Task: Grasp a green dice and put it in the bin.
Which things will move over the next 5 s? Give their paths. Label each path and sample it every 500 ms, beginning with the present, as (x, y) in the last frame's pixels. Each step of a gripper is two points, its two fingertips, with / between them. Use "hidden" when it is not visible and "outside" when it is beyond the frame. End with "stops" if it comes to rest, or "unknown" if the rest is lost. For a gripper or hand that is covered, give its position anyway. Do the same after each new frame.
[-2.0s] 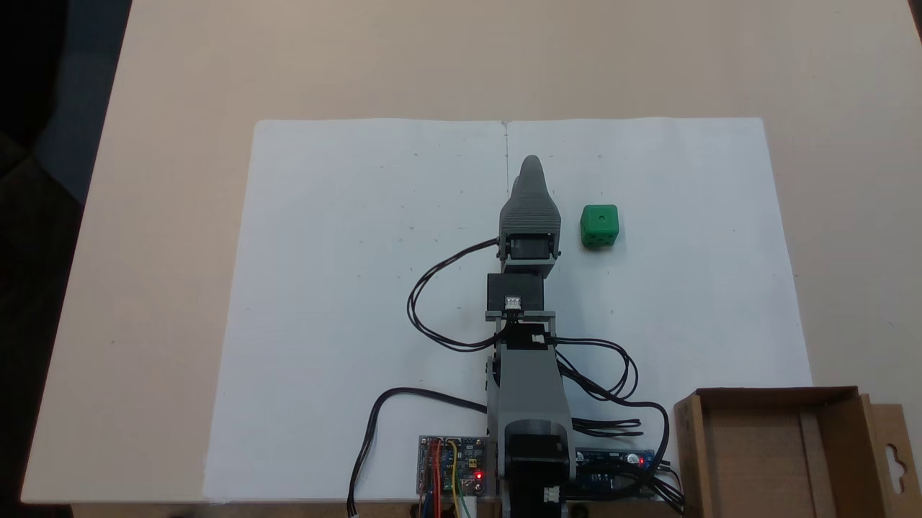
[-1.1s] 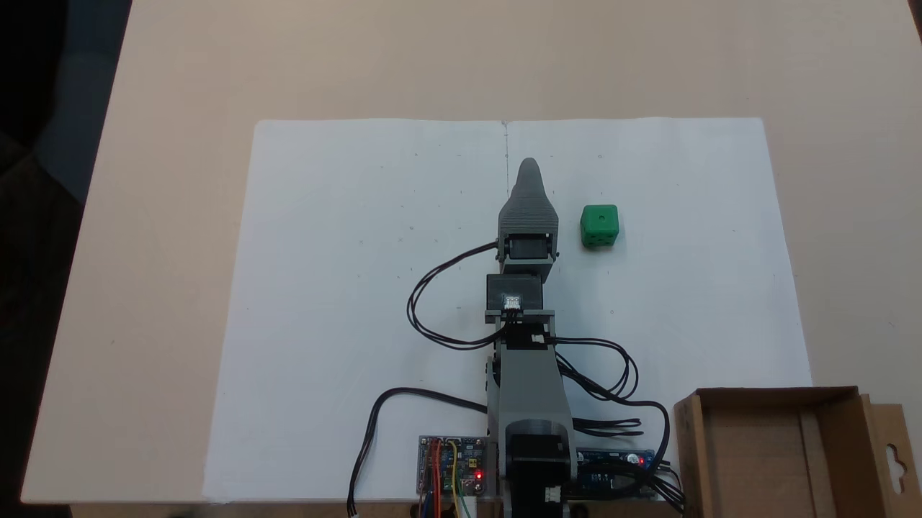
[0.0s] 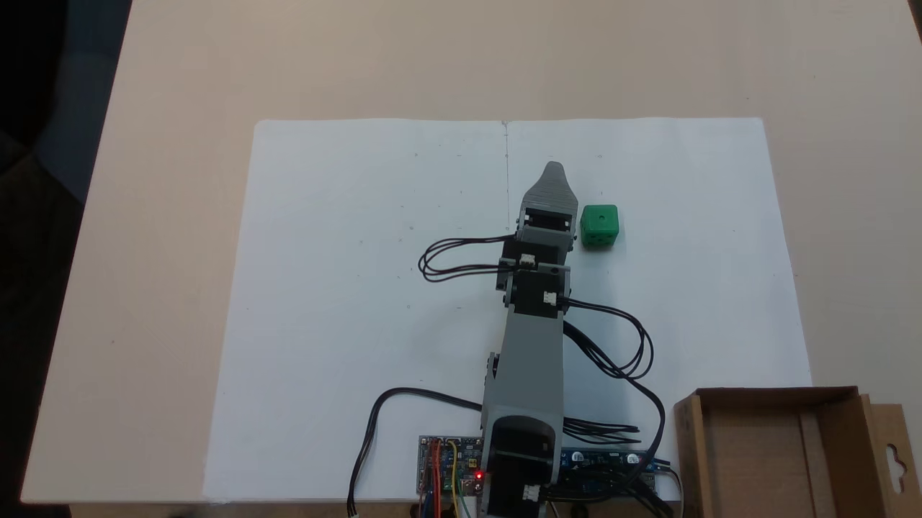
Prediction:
gripper: (552, 152)/(540, 195) (592, 135)/(571, 185) (632, 140)/(605, 187) (632, 156)/(614, 204) (625, 177)/(623, 225) (619, 187)/(622, 233) (623, 172)/(619, 218) (606, 180)/(605, 224) (603, 185)/(601, 228) (599, 185)/(598, 227) (599, 195)/(598, 227)

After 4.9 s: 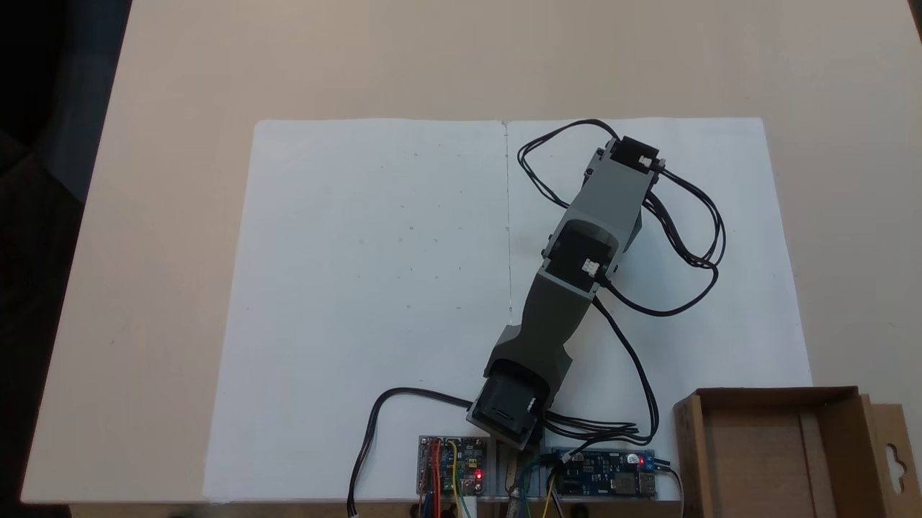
gripper: (599, 190)/(599, 227) (599, 205)/(598, 227) (636, 182)/(627, 205) (809, 182)/(777, 193) (921, 307)/(883, 304) outside/(905, 424) (863, 461)/(824, 459) (876, 449)/(810, 450) (900, 378)/(837, 392) (896, 241)/(832, 263) (756, 89)/(711, 134)

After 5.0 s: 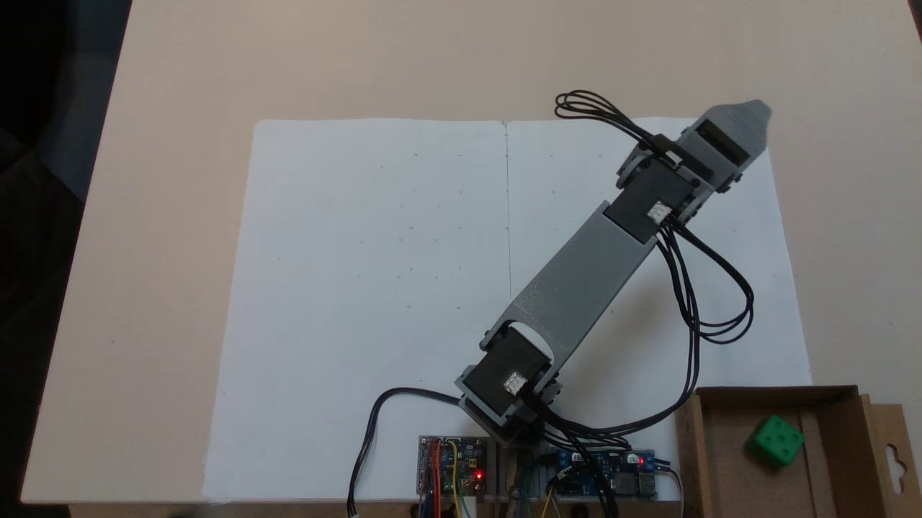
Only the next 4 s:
gripper: (756, 89)/(711, 134) (594, 109)/(573, 157) (529, 178)/(519, 221) (530, 188)/(519, 224) (531, 170)/(523, 198) (529, 164)/(525, 188) (529, 164)/(525, 188) (533, 164)/(528, 187) (522, 163)/(518, 185)

